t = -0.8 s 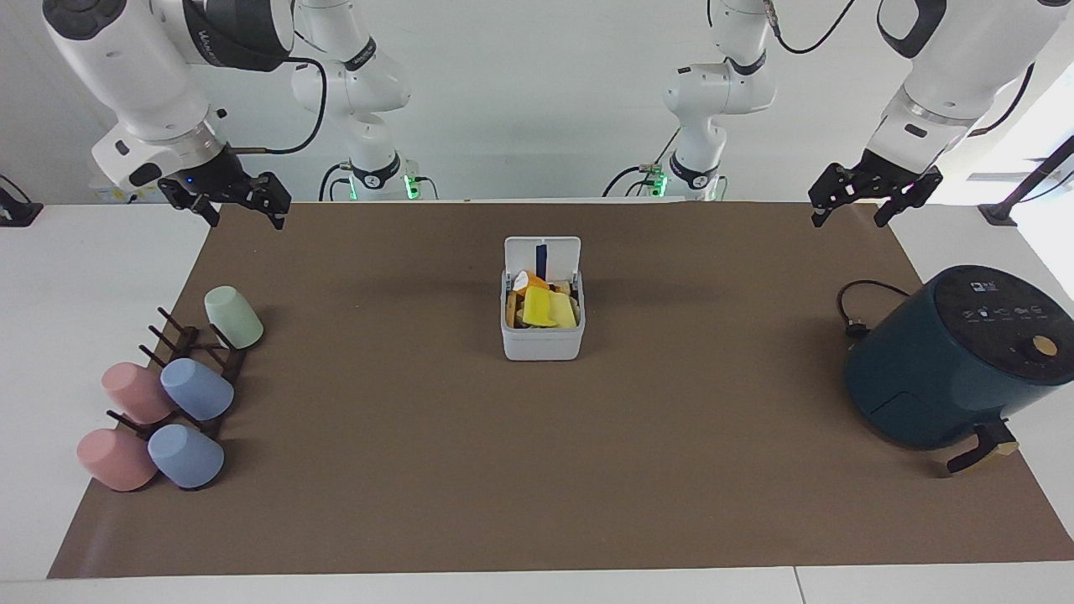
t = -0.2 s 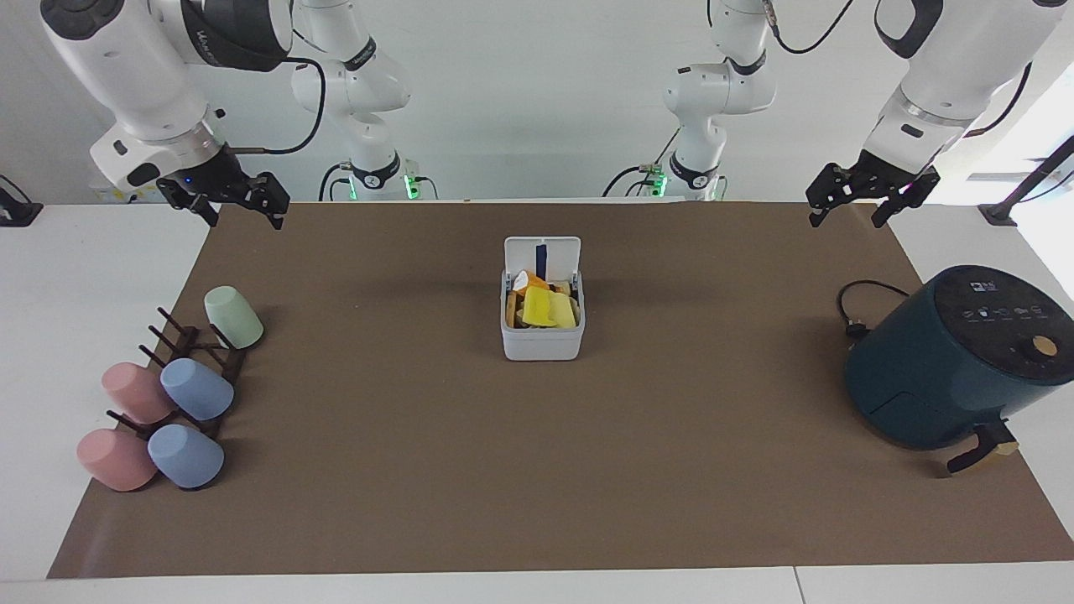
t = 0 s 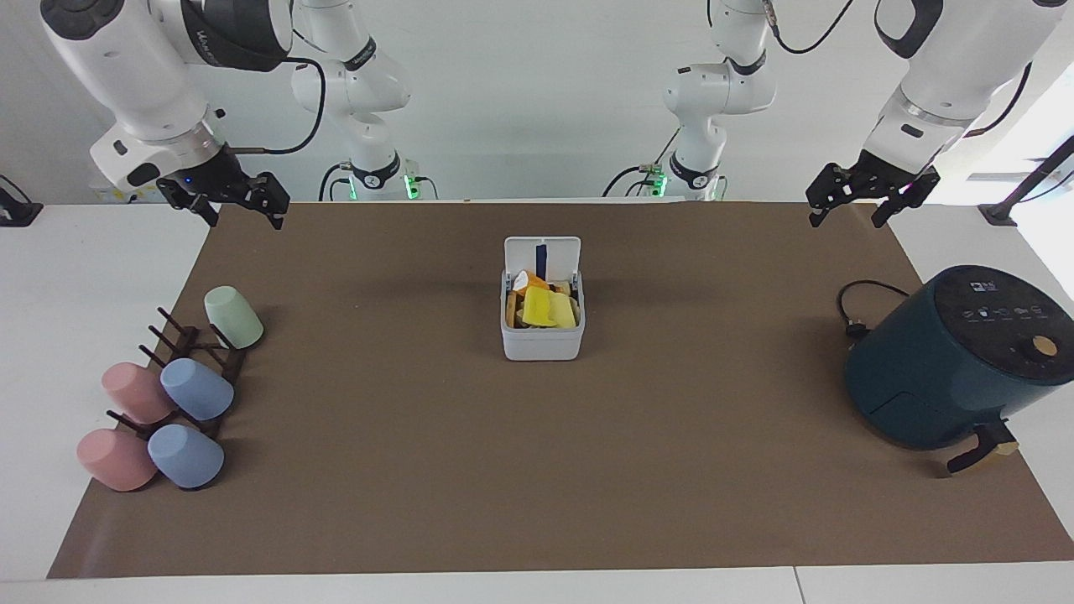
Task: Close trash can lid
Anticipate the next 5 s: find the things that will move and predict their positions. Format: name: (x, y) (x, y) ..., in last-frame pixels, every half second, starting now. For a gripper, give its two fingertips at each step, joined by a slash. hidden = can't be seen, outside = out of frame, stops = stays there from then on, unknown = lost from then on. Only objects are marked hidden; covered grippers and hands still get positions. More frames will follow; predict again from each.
white trash can lid: (542, 257) (542, 257) (542, 257) (542, 260) (542, 277) (542, 295) stops
right gripper: (814, 226)/(876, 226) (682, 222)/(701, 223) (600, 220)/(609, 222) (555, 234)/(560, 236) (543, 276)/(546, 278) (536, 317)/(540, 318) (544, 311)/(548, 312) (571, 294)/(580, 295) (657, 283)/(710, 286) (745, 274)/(801, 272) (804, 246)/(864, 243)

